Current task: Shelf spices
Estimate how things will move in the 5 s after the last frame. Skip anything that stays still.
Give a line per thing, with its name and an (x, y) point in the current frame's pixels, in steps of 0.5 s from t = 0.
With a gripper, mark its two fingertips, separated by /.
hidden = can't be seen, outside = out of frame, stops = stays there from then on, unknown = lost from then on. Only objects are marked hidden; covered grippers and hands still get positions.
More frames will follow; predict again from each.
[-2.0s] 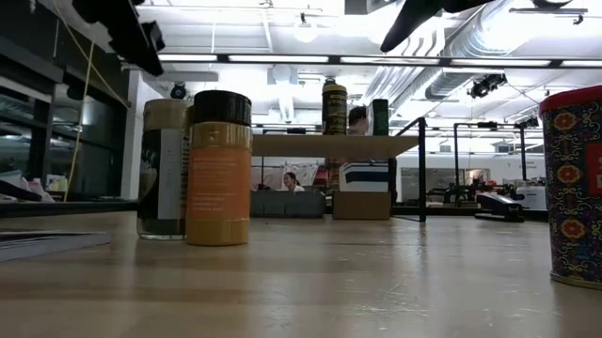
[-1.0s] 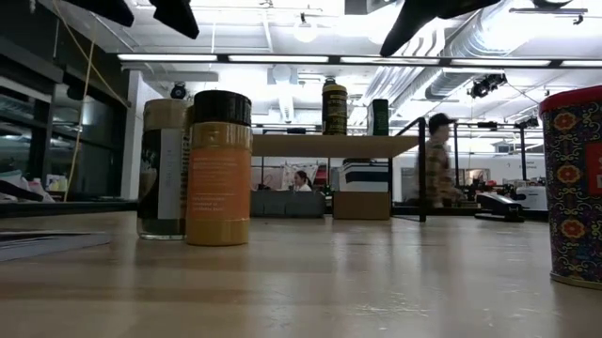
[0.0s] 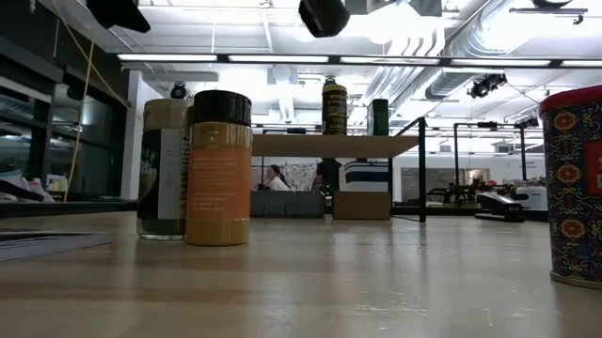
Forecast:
orange turmeric bottle with black cap: (219, 168) (219, 168) (236, 169) (246, 170) (260, 171) (277, 173) (280, 173) (288, 173) (291, 173) (294, 173) (296, 174)
robot's left gripper: (148, 30)/outside (145, 28)/outside (146, 38)/outside (146, 39)/outside (147, 38)/outside (147, 39)/outside (149, 38)/outside (150, 38)/outside (145, 34)/outside (129, 24)/outside (116, 73)/(86, 26)
robot's right gripper: outside (175, 53)/(175, 53) (223, 109)/(223, 109) (230, 44)/(230, 44) (194, 84)/(194, 84) (322, 127)/(322, 127) (228, 69)/(228, 69) (269, 138)/(269, 138) (326, 47)/(326, 47) (356, 27)/(356, 27) (374, 47)/(374, 47)

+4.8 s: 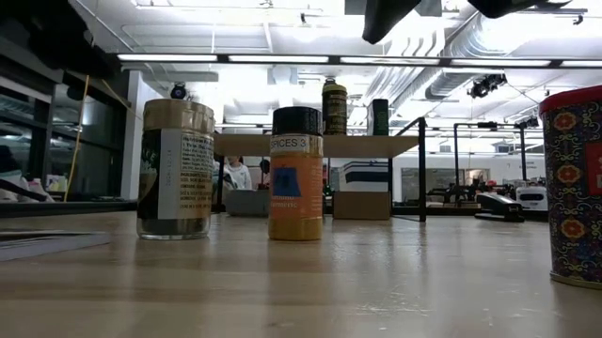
glass spice jar with gold lid: (176, 169) (176, 169) (176, 169) (176, 169) (176, 169) (176, 169) (176, 169) (176, 169) (176, 162) (176, 150) (218, 53)
robot's left gripper: (113, 75)/(81, 31) (122, 70)/(97, 22) outside (172, 2)/outside (175, 24)/outside (181, 44)/outside (177, 50)/outside (176, 101)/(136, 62) (200, 133)/(158, 108) (206, 156)/(168, 146) (229, 50)/(209, 37)
robot's right gripper: (370, 42)/(370, 42) (368, 62)/(368, 62) (271, 45)/(271, 45) outside outside outside (544, 20)/(594, 75) (401, 40)/(458, 90) (442, 20)/(497, 80) (443, 25)/(496, 82) (483, 30)/(524, 79)

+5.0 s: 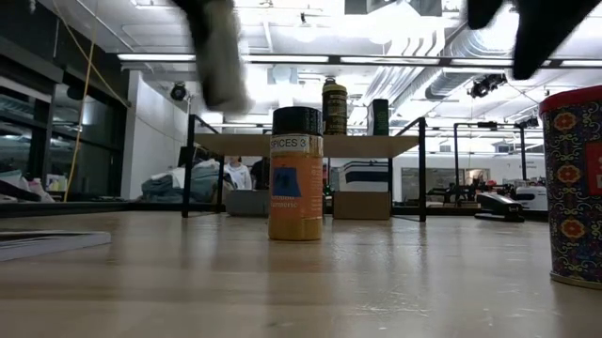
glass spice jar with gold lid: (218, 53) (278, 36) (295, 101) (299, 106) stops
robot's left gripper: (229, 50)/(209, 37) (276, 46)/(276, 44) (294, 88)/(296, 86) (298, 83)/(303, 77) (297, 55)/(302, 56) (303, 9)/(303, 8) (301, 55)/(301, 55) (302, 97)/(302, 97) (302, 100)/(302, 100) (216, 3)/outside outside
robot's right gripper: (483, 30)/(524, 79) outside outside/(540, 55) outside/(521, 54) outside/(520, 56) (452, 4)/(517, 60) (446, 14)/(510, 63) (425, 30)/(490, 70) (420, 32)/(485, 72) outside outside/(551, 41)

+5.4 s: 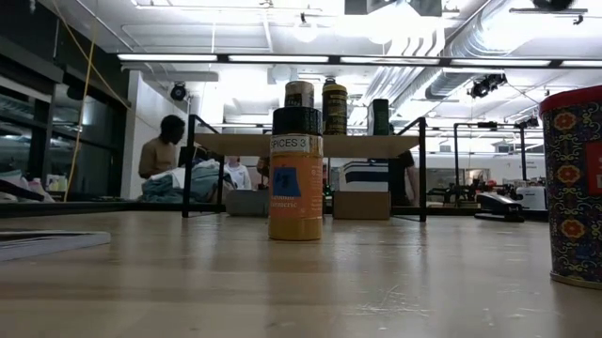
patterned spice tin with red lid: (588, 187) (588, 187) (588, 187) (588, 187) (588, 187) (572, 160) (371, 46) (273, 63) (265, 86) (270, 101) (274, 114)
robot's left gripper: outside outside (254, 13)/outside (259, 24)/outside (257, 25)/outside (207, 26)/outside outside outside outside stops
robot's right gripper: outside/(566, 6) outside outside outside outside (592, 168)/(589, 164) outside/(371, 2) (251, 51)/(268, 63) (257, 83)/(273, 91) (260, 87)/(283, 97) (241, 54)/(260, 70)

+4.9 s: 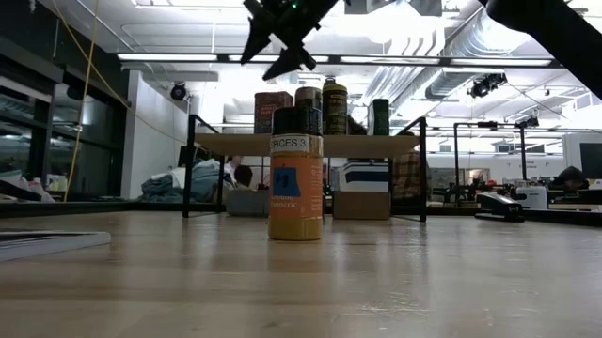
patterned spice tin with red lid: (274, 114) (274, 114) (274, 114) (270, 114) (267, 114) (266, 115) (266, 115) (266, 115) (264, 115) (261, 115) (258, 115)
robot's left gripper: outside outside (184, 26)/(184, 26) (181, 67)/(181, 67) (180, 66)/(180, 66) (177, 60)/(177, 60) stops
robot's right gripper: (241, 62)/(262, 77) (289, 85)/(290, 85) (293, 108)/(293, 108) (284, 108)/(284, 108) (257, 93)/(257, 93) (251, 78)/(251, 78) (278, 116)/(278, 116) (261, 103)/(261, 103) (233, 79)/(233, 79) (276, 107)/(276, 107) (265, 107)/(265, 107)

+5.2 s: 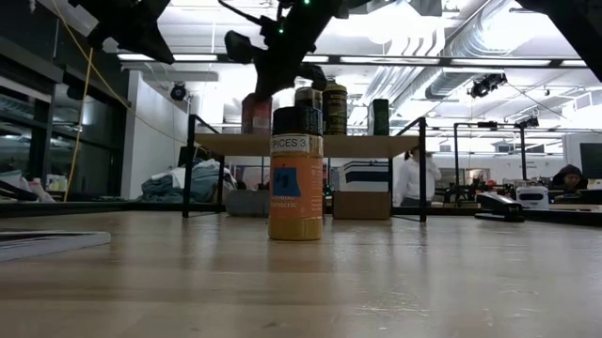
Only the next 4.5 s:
patterned spice tin with red lid: (257, 115) (256, 116) (256, 117) (256, 117) (265, 117) (274, 117) stops
robot's left gripper: (174, 60)/(174, 60) (174, 59)/(174, 59) (174, 59)/(174, 59) (213, 49)/(213, 49) (246, 111)/(246, 111) (255, 109)/(255, 109) (187, 34)/(186, 32) (167, 42)/(168, 20) (165, 38)/(161, 13) (164, 39)/(157, 15)
robot's right gripper: (257, 100)/(257, 100) (229, 72)/(229, 72) (237, 81)/(237, 81) outside outside outside outside (274, 42)/(281, 60) (268, 52)/(293, 86) (263, 99)/(290, 118)

